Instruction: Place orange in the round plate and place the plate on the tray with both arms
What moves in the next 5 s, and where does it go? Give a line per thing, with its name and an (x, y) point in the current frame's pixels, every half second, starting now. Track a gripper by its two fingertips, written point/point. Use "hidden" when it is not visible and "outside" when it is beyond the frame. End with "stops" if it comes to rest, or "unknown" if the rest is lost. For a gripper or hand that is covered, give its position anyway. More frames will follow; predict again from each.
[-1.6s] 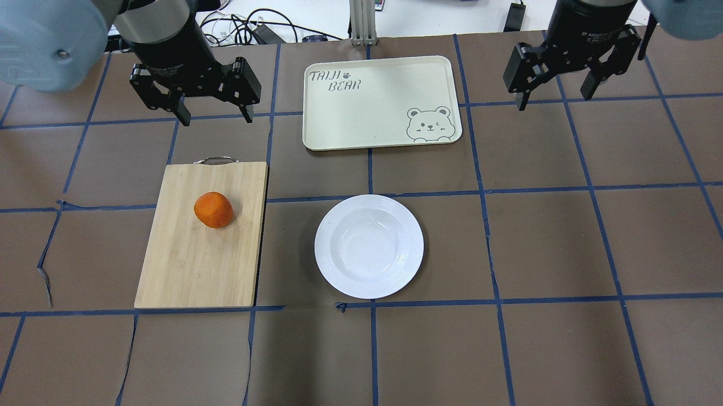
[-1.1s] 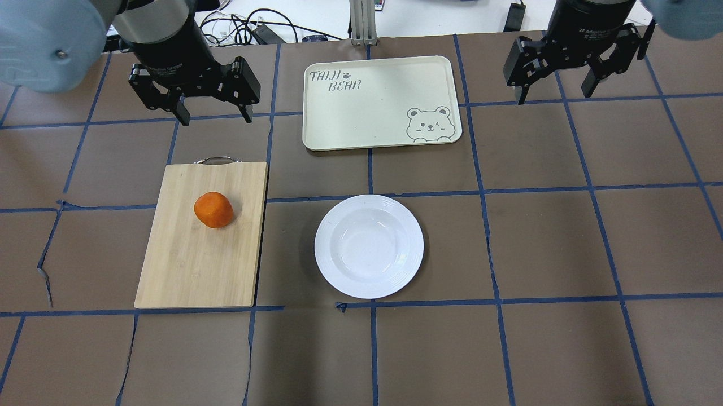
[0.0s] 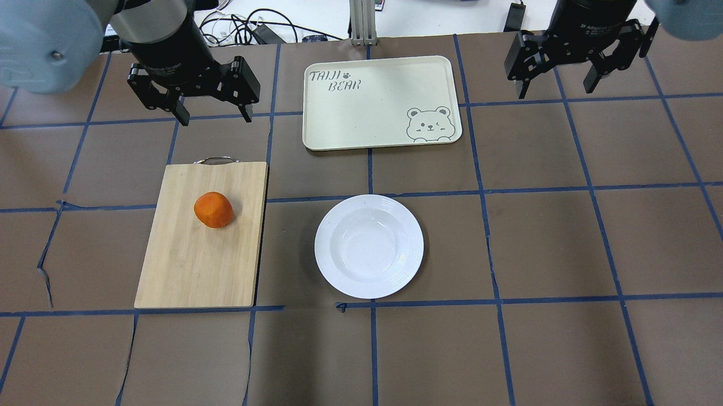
orange: (214, 210) (214, 210) (214, 210) (214, 210) (214, 210) (214, 209) (247, 212) (324, 236) (341, 243) (358, 251) (372, 257)
robot's left gripper: (188, 121)/(246, 118) (187, 122)/(245, 118) (178, 140)/(232, 134) (188, 169)/(233, 167) (198, 203)/(239, 205) (201, 208)/(232, 211) (228, 207)/(260, 207) (321, 243)/(356, 239) (356, 262)/(389, 257) (341, 237)/(384, 229) (298, 175)/(347, 171)
robot's right gripper: (522, 94)/(584, 89) (522, 96)/(584, 91) (522, 96)/(584, 91) (522, 91)/(583, 86) (522, 88)/(583, 83) (521, 88)/(581, 84) (520, 89)/(581, 84) (520, 89)/(581, 85) (520, 91)/(580, 86) (530, 93)/(591, 87) (540, 94)/(602, 85)

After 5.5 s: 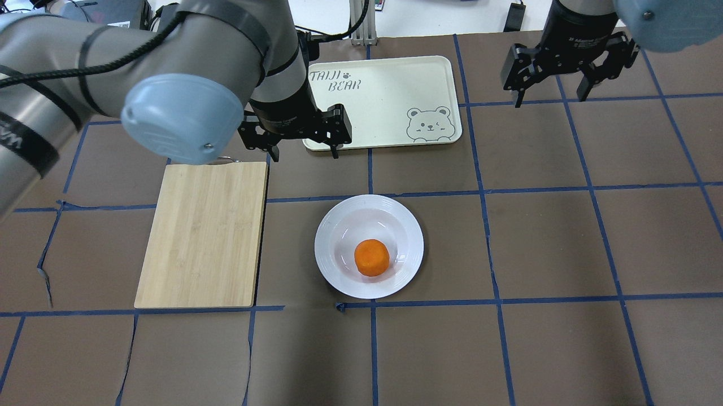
orange: (372, 257) (372, 257) (372, 257) (372, 257) (372, 257) (372, 257) (367, 258) (353, 238) (351, 197) (357, 149) (363, 100)
white round plate: (369, 246) (369, 246) (369, 246) (369, 246) (369, 246) (369, 246) (363, 247) (360, 235) (362, 201) (366, 158) (369, 115)
robot's left gripper: (265, 155)/(322, 151) (212, 136)/(269, 128) (170, 127)/(228, 121) (168, 127)/(226, 121) (170, 125)/(227, 120) (167, 127)/(225, 121) (160, 129)/(219, 124) (159, 130)/(219, 125) (160, 135)/(220, 129) stops
robot's right gripper: (496, 119)/(550, 118) (461, 149)/(507, 153) (423, 193)/(461, 201) (404, 214)/(437, 221) (386, 220)/(418, 227) (380, 226)/(411, 233) (384, 230)/(404, 234) (391, 224)/(394, 225) (390, 205)/(393, 205) (397, 162)/(399, 163) (399, 116)/(401, 117)

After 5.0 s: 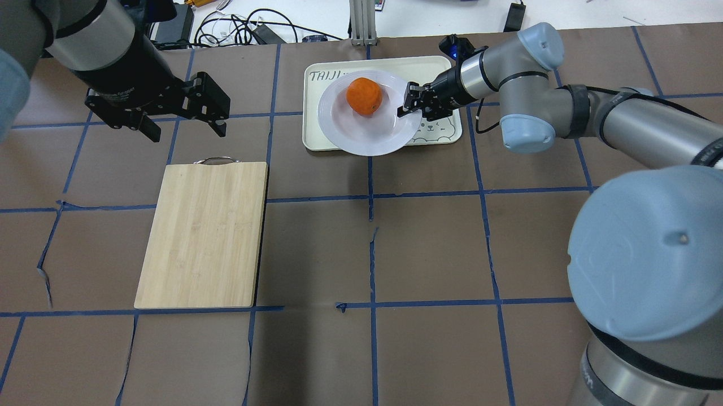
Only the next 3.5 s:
orange: (364, 96) (370, 80) (370, 85) (360, 90) stops
white round plate: (369, 112) (374, 95) stops
robot's right gripper: (399, 112)/(402, 113) (402, 94)/(404, 95) (403, 98)/(405, 100) (402, 83)/(427, 95) (429, 70)/(466, 81) (467, 92)/(515, 99) (490, 116)/(548, 122) (498, 116)/(558, 122)

